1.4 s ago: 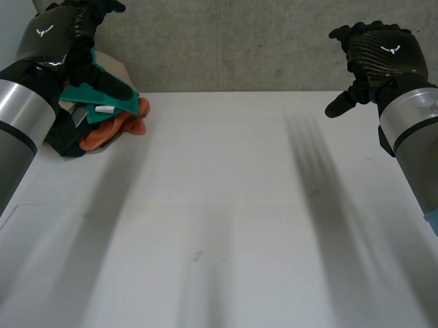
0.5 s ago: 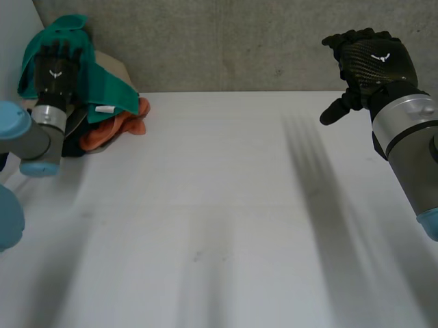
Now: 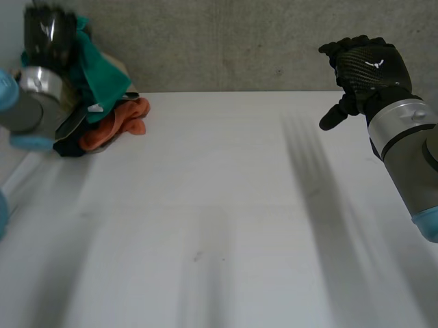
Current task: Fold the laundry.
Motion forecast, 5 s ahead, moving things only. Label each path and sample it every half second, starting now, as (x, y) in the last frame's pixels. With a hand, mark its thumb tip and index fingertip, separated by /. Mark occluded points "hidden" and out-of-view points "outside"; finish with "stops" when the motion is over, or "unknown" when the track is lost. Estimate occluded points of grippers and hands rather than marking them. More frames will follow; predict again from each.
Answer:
green towel: (79, 68) (142, 121) (206, 173) (256, 215) (251, 214) (247, 213) (244, 212) (250, 204) (263, 174) (259, 171) (255, 171)
left robot hand: (72, 48)/(73, 20) (117, 99)/(130, 67) (162, 151)/(188, 114) (198, 194)/(233, 152) (195, 202)/(226, 158) (193, 211)/(219, 164) (196, 223)/(217, 179) (210, 227)/(227, 203) (190, 148)/(198, 131) (181, 127)/(190, 109) (171, 160)/(180, 140)
right robot hand: (323, 126)/(321, 49) (326, 183)/(316, 110) (329, 240)/(312, 171) (331, 280)/(307, 217) (324, 255)/(304, 204) (317, 229)/(300, 190) (314, 211)/(299, 181) (334, 207)/(319, 179) (372, 150)/(355, 127) (347, 129)/(339, 107) (344, 166)/(332, 134)

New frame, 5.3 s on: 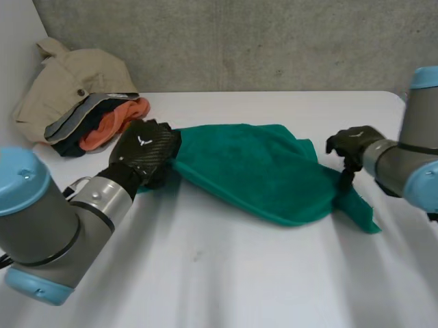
green towel: (253, 171) (252, 166) (250, 162) (246, 198) (248, 118) (253, 177) (253, 221) (251, 210) (248, 206) stops
left robot hand: (164, 179)/(174, 159) (148, 154)/(156, 134) (132, 128)/(138, 109) (142, 166)/(148, 153) (133, 111)/(141, 97) (132, 227)/(143, 211) (138, 240)/(154, 219) (141, 199)/(158, 166) (139, 209)/(156, 163) (125, 209)/(143, 154) (113, 195)/(135, 137)
right robot hand: (342, 188)/(328, 150) (371, 179)/(358, 153) (399, 169)/(388, 155) (390, 182)/(377, 176) (381, 113)/(371, 102) (408, 191)/(389, 172) (398, 215)/(378, 195) (375, 201)/(356, 174) (369, 222)/(346, 178) (375, 233)/(350, 182) (395, 224)/(375, 187)

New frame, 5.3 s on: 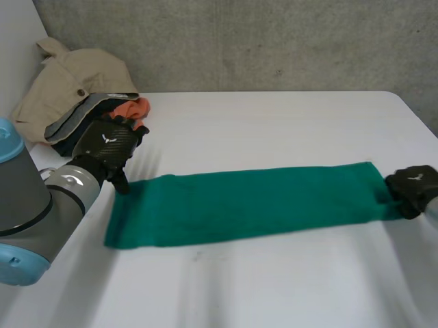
green towel: (253, 205) (291, 208) (257, 214) (244, 218) (236, 219) (235, 219) (235, 219) (236, 221) (341, 156) (393, 134) (409, 140)
left robot hand: (125, 191)/(146, 131) (122, 184)/(142, 117) (190, 191)/(220, 123) (182, 191)/(208, 121) (202, 178)/(223, 106) (225, 188)/(262, 115) (241, 202)/(298, 128) (254, 236)/(329, 163) (261, 230)/(342, 154) (249, 190)/(315, 108) (224, 126)/(259, 38)
right robot hand: (407, 215)/(393, 195) (346, 159)/(319, 128) (305, 220)/(273, 165) (285, 205)/(258, 162) (271, 200)/(250, 138) (272, 224)/(255, 158) (274, 253)/(259, 189) (255, 254)/(252, 205) (365, 169)/(359, 143) outside outside

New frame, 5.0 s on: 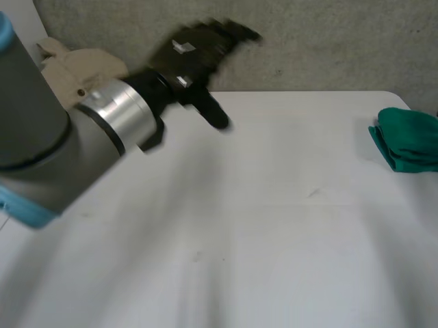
khaki shorts: (73, 91) (73, 91) (91, 77) (198, 158) (248, 201) (244, 202) (239, 203) (234, 203) (234, 205) (240, 201) (253, 175)
left robot hand: (224, 126)/(259, 38) (90, 125)/(96, 72) (96, 81)/(100, 54) (214, 171)/(226, 121) (202, 220)/(227, 166) (161, 204)/(189, 156) (167, 179)/(190, 131) (173, 155)/(191, 106) (188, 185)/(204, 133) (204, 231)/(211, 192) (199, 145)/(203, 128)
right robot hand: outside (367, 210)/(341, 147) (376, 196)/(351, 128) (374, 203)/(351, 133) (324, 256)/(298, 181) (298, 267)/(273, 199) (308, 232)/(288, 183) (318, 197)/(303, 167) (326, 185)/(314, 160) (339, 185)/(325, 159) (358, 146)/(342, 122)

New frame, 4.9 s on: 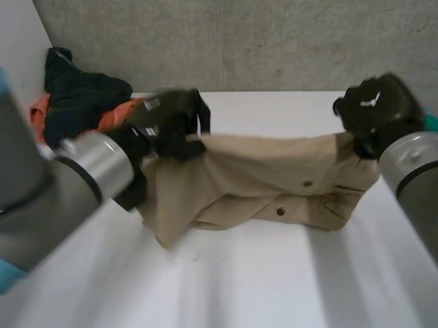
khaki shorts: (253, 181) (250, 149) (247, 117) (242, 154) (241, 168) (253, 187) (249, 180) (240, 167) (233, 171) (245, 243) (240, 243)
left robot hand: (202, 148)/(205, 132) (187, 133)/(195, 114) (173, 118)/(185, 96) (171, 201)/(182, 174) (178, 223)/(183, 205) (156, 228)/(167, 211) (155, 226)/(169, 207) (161, 223)/(177, 200) (159, 241)/(181, 212) (178, 285)/(207, 248) (209, 187)/(242, 156)
right robot hand: (361, 150)/(344, 126) (346, 128)/(333, 106) (331, 106)/(322, 85) (321, 188)/(310, 166) (320, 212)/(309, 189) (357, 227)/(337, 205) (349, 217)/(330, 196) (327, 200)/(313, 180) (320, 205)/(305, 184) (353, 293)/(332, 267) (340, 285)/(320, 258)

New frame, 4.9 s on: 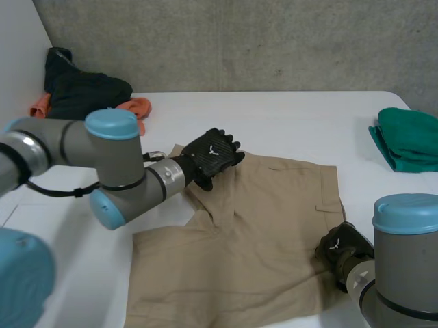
khaki shorts: (240, 243) (240, 243) (239, 239) (238, 237) (242, 242) (248, 223) (255, 198) (259, 196) (262, 193) (264, 197) (255, 205)
left robot hand: (208, 188)/(243, 155) (214, 182)/(238, 162) (161, 205)/(187, 166) (144, 282)/(173, 239) (153, 327)/(175, 308) (175, 241)/(188, 228) (199, 148)/(214, 111) (211, 159)/(234, 93) (201, 182)/(225, 110) (189, 161)/(209, 86) (209, 172)/(224, 104)
right robot hand: (340, 285)/(320, 258) (340, 287)/(320, 260) (336, 279)/(316, 249) (336, 269)/(316, 237) (350, 290)/(329, 262) (343, 243)/(328, 218) (335, 174)/(324, 137) (348, 192)/(333, 148) (316, 219)/(295, 190) (265, 190)/(246, 140) (281, 190)/(269, 125)

